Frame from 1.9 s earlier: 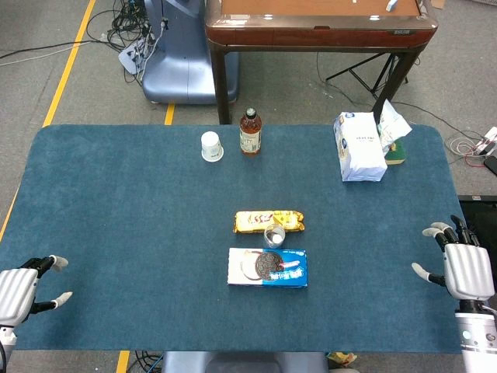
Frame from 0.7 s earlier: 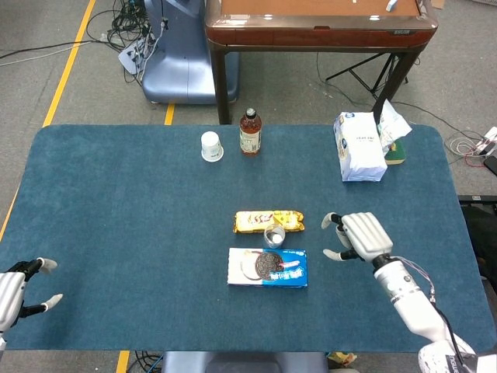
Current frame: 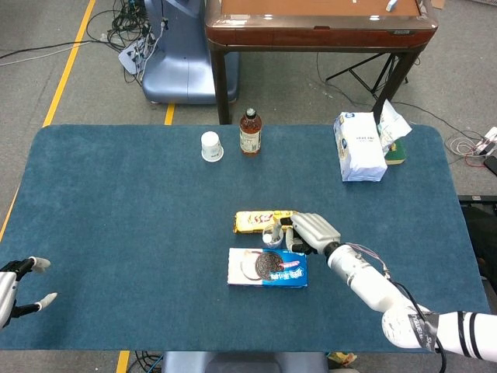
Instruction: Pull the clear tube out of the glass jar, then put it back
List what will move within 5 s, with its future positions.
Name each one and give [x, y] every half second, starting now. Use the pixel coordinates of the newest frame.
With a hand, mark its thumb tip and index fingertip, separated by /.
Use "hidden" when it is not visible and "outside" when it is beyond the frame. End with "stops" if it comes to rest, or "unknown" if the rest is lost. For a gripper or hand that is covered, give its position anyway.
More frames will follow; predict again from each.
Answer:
right robot hand: [289, 231]/[275, 237] [291, 230]/[277, 236] [282, 230]/[268, 235] [283, 225]/[268, 232] [295, 222]/[283, 228] [303, 232]/[301, 225] [292, 244]/[296, 223] [275, 242]/[278, 224] [268, 241]/[271, 226] [266, 239]/[268, 227] [267, 236]/[268, 226]

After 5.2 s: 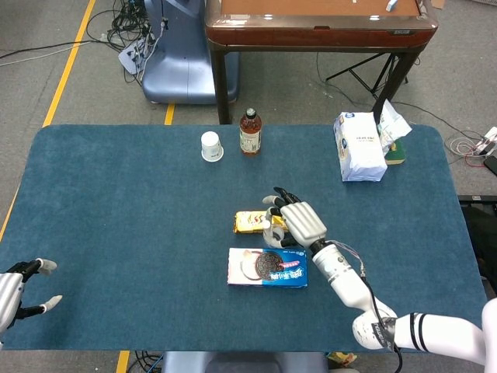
clear tube with white cap: [270, 232] [276, 225] [292, 218] [307, 218] [312, 225] [318, 232] [317, 234] [317, 235] [325, 235] [325, 234] [322, 230]
right robot hand: [268, 235]/[269, 225] [273, 228]/[276, 218] [290, 222]/[293, 212] [305, 221]/[309, 212] [310, 228]/[314, 218] [316, 235]/[320, 226] [316, 238]/[320, 228] [316, 237]/[319, 228] [322, 238]/[325, 227] stops

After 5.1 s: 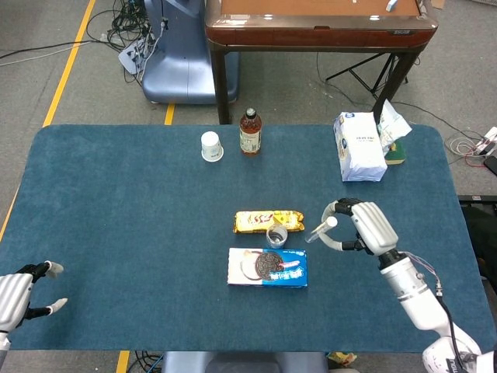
clear tube with white cap: [322, 229] [322, 228] [311, 225] [292, 220] [284, 222] [282, 226] [280, 230] [279, 232] [279, 234] stops
left robot hand: [68, 299]/[63, 269] [68, 299]/[64, 269] [67, 299]/[63, 269] [66, 298]/[61, 268] [63, 298]/[58, 268] [62, 298]/[56, 268] stops
right robot hand: [320, 234]/[323, 224] [320, 233]/[323, 223] [310, 229]/[313, 219] [293, 223]/[296, 213] [284, 225]/[288, 215] [282, 230]/[284, 219] [279, 233]/[281, 222] [277, 235]/[280, 224] [276, 237]/[279, 226] [278, 240]/[280, 224] [284, 243]/[283, 212]

